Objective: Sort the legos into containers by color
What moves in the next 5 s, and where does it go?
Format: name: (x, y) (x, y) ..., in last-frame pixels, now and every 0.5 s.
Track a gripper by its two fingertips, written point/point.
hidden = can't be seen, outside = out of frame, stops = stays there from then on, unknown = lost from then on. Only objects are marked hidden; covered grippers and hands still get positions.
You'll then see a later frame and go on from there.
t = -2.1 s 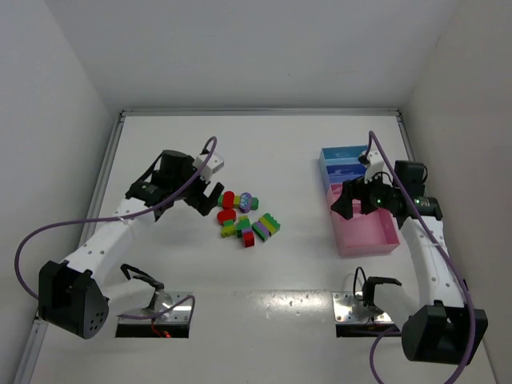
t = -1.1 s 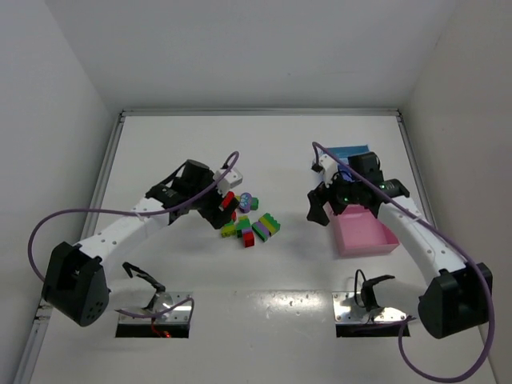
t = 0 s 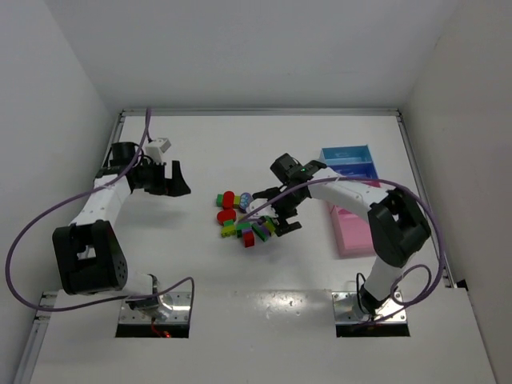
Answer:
long dark green lego brick: (260, 232) (260, 232) (260, 232) (260, 232) (260, 232) (260, 234) (258, 223) (251, 199) (237, 193) (227, 194) (226, 195)
curved purple lego brick: (263, 229) (263, 229) (263, 229) (263, 229) (263, 229) (263, 230) (262, 221) (257, 199) (242, 194) (232, 195) (231, 196)
long lime green lego brick: (268, 226) (268, 226) (268, 226) (268, 226) (268, 226) (269, 227) (267, 219) (263, 200) (249, 194) (239, 195) (238, 195)
small green lego brick: (268, 218) hidden hidden hidden hidden hidden hidden (273, 197) hidden hidden hidden
small green lego brick: (275, 226) (275, 226) (275, 226) (275, 226) (275, 226) (276, 227) (275, 220) (274, 206) hidden hidden hidden
robot's left gripper: (170, 188)/(190, 191) (172, 187)/(191, 189) (174, 191)/(193, 193) (175, 192)/(193, 194) (175, 192)/(193, 193) (175, 193)/(193, 194) (180, 196)/(198, 199) (198, 196)/(210, 202) (217, 192)/(225, 197) (223, 193)/(228, 197) (225, 194)/(229, 198)
robot's right gripper: (281, 234)/(265, 210) (282, 238)/(264, 217) (280, 232)/(264, 210) (280, 231)/(263, 211) (280, 232)/(264, 214) (278, 231)/(266, 218) (277, 229)/(268, 214) (272, 206)/(270, 187) (256, 203)/(256, 182) (246, 201)/(245, 181) (246, 203)/(245, 182)

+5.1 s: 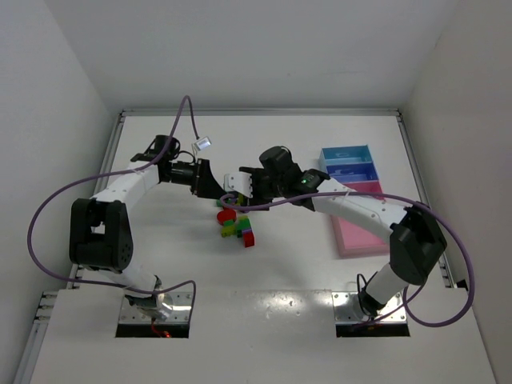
long dark green lego brick: (226, 195) (224, 196) (220, 198) (220, 198) (211, 195) (208, 194) (208, 194) (208, 194) (219, 199) (231, 204) (239, 201)
curved purple lego brick: (230, 196) (228, 196) (225, 198) (225, 197) (216, 193) (213, 193) (213, 193) (213, 193) (224, 198) (236, 203) (244, 200)
long lime green lego brick: (238, 195) (236, 196) (233, 198) (231, 197) (221, 191) (218, 190) (219, 190) (219, 190) (231, 195) (243, 201) (252, 198)
robot's left gripper: (225, 194)/(229, 198) (226, 194)/(229, 197) (227, 195)/(228, 196) (221, 194)/(224, 196) (210, 188)/(214, 190) (208, 187)/(212, 190) (208, 187)/(212, 190) (208, 187)/(213, 190) (223, 193)/(225, 196) (234, 197)/(234, 200) (242, 193)/(243, 196)
robot's right gripper: (246, 202)/(245, 182) (244, 205)/(243, 185) (245, 205)/(243, 185) (259, 198)/(259, 178) (312, 168)/(325, 155) (340, 197)/(355, 186) (356, 225)/(372, 215) (352, 222)/(373, 209) (307, 200)/(314, 184) (273, 194)/(271, 184) (256, 197)/(255, 190)

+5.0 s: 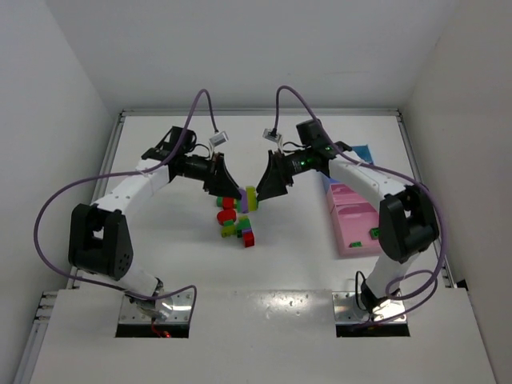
long dark green lego brick: (238, 201) (238, 199) (233, 195) (225, 187) (223, 182) (225, 183) (228, 184) (231, 188) (233, 189) stops
curved purple lego brick: (244, 200) (243, 198) (238, 194) (229, 184) (227, 180) (229, 180) (232, 182) (236, 185) (238, 186) stops
long lime green lego brick: (251, 198) (261, 197) (277, 197) (323, 152) (340, 140) (347, 148) (355, 158) hidden hidden (355, 158) (355, 158)
robot's left gripper: (242, 193)/(242, 196) (246, 193)/(246, 196) (236, 189)/(237, 191) (223, 181)/(227, 185) (222, 172)/(227, 176) (223, 173)/(228, 177) (229, 176)/(232, 179) (233, 179)/(234, 182) (236, 180)/(236, 183) (238, 182)/(238, 184) (239, 182)/(239, 185)
robot's right gripper: (257, 198)/(256, 190) (247, 193)/(247, 191) (268, 190)/(268, 187) (323, 141)/(330, 138) (338, 134)/(346, 133) (337, 140)/(351, 139) (310, 140)/(326, 132) (263, 183)/(262, 171) (251, 192)/(249, 181) (243, 195)/(241, 185) (239, 194)/(238, 190)

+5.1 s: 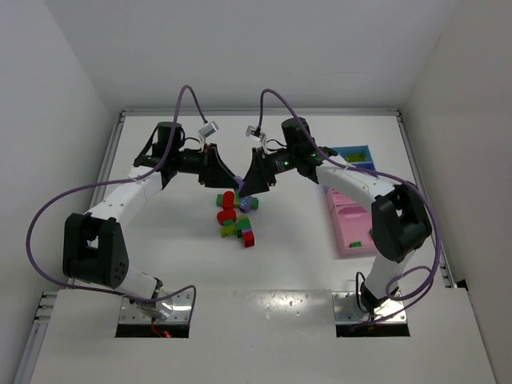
curved purple lego brick: (240, 187) (240, 187) (240, 186) (246, 182) (245, 183) (243, 185) (252, 180) (281, 163) (329, 144) (343, 160) (344, 172)
robot's left gripper: (239, 182)/(239, 185) (239, 182)/(239, 186) (239, 183)/(239, 188) (239, 184)/(239, 189) (239, 184)/(239, 189) (240, 185)/(240, 190) (240, 189)/(240, 192) (239, 194)/(239, 198) (231, 182)/(234, 186) stops
robot's right gripper: (239, 194)/(238, 190) (239, 193)/(238, 190) (239, 193)/(238, 189) (245, 188)/(244, 184) (244, 190)/(243, 186) (242, 193)/(241, 189) (243, 192)/(243, 188) (272, 170)/(273, 167) (324, 147)/(331, 144) (341, 165)/(349, 162) (338, 175)/(353, 169)

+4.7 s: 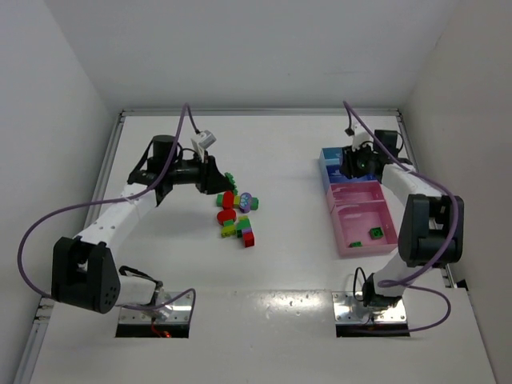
long dark green lego brick: (231, 183) (234, 184) (303, 217) (342, 222) (359, 227) (363, 227) (369, 224) hidden hidden hidden hidden
curved purple lego brick: (346, 166) (342, 175) (342, 176) hidden hidden hidden (342, 176) hidden hidden (342, 176) (342, 176)
robot's left gripper: (230, 183)/(234, 186) (234, 183)/(237, 187) (302, 214)/(305, 219) (354, 207)/(357, 212) (357, 225)/(362, 233) (346, 191)/(356, 204) (212, 117)/(236, 120) (155, 127)/(182, 119) (142, 131)/(169, 121) (138, 135)/(166, 125) (140, 142)/(166, 131)
robot's right gripper: (342, 170)/(349, 167) (337, 175)/(355, 168) (387, 149)/(422, 149) (406, 178)/(440, 189) (405, 181)/(438, 194) (390, 179)/(421, 186) (307, 185)/(323, 176) (267, 229)/(280, 221) (239, 237)/(255, 226) (243, 239)/(259, 231) (246, 239)/(257, 233)

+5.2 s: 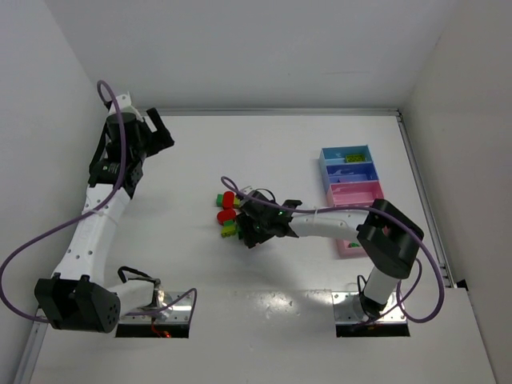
square red lego brick: (249, 239) (249, 239) (251, 238) (261, 234) (274, 232) (276, 239) (272, 236) (271, 232) (274, 235) (285, 244) (310, 208)
lime, green and purple lego stack: (244, 226) (244, 226) (244, 225) (251, 223) (261, 224) (262, 231) (259, 225) (260, 221) (261, 220) (261, 213) (254, 195)
robot's left gripper: (140, 142)/(167, 132) (143, 145)/(170, 135) (145, 147)/(171, 137) (175, 162)/(198, 161) (230, 180)/(234, 191) (248, 196)/(246, 212) (251, 205)/(248, 224) (251, 212)/(249, 222) (252, 215)/(250, 222) (250, 206)/(249, 213) (242, 190)/(244, 196)
robot's right gripper: (246, 242)/(259, 235) (247, 242)/(260, 235) (249, 239)/(257, 234) (262, 231)/(268, 225) (277, 245)/(278, 236) (277, 242)/(278, 234) (274, 238)/(276, 231) (273, 234)/(274, 227) (276, 238)/(277, 231) (287, 247)/(289, 240) (313, 207)/(320, 202)

